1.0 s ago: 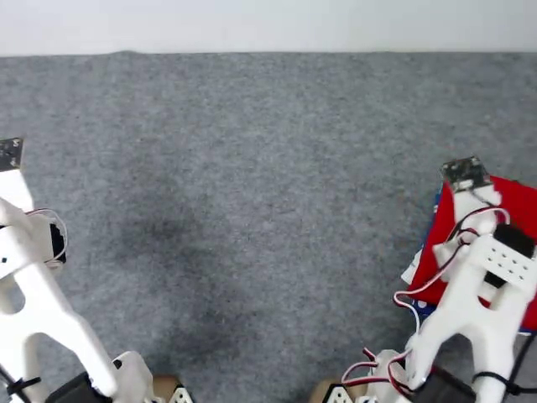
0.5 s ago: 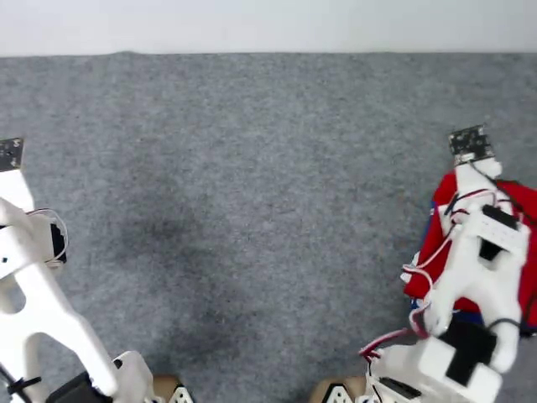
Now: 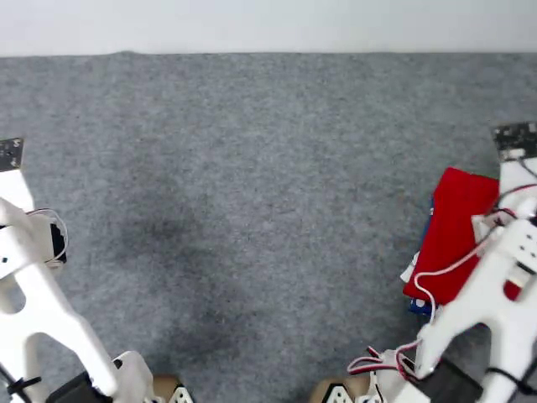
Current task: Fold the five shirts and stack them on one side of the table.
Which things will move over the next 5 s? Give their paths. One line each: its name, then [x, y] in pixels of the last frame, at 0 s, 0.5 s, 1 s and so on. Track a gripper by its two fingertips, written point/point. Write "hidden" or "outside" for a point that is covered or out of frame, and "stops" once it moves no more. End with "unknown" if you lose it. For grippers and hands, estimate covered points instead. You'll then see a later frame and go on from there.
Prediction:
left gripper: [40, 232]/[30, 235] [41, 232]/[31, 235] [58, 234]/[48, 237] [115, 238]/[104, 238] [135, 246]/[125, 245] [152, 253]/[142, 252] [153, 261]/[143, 260] [150, 276]/[140, 275] [151, 282]/[141, 281] stops
right gripper: [493, 227]/[511, 222] [528, 266]/[535, 261] [500, 256]/[516, 251] [414, 239]/[433, 237] [398, 248]/[416, 249] [383, 259]/[401, 261] [375, 277]/[388, 278] [360, 290]/[371, 288] [356, 300]/[367, 297] [361, 305]/[372, 303] [363, 304]/[374, 302]

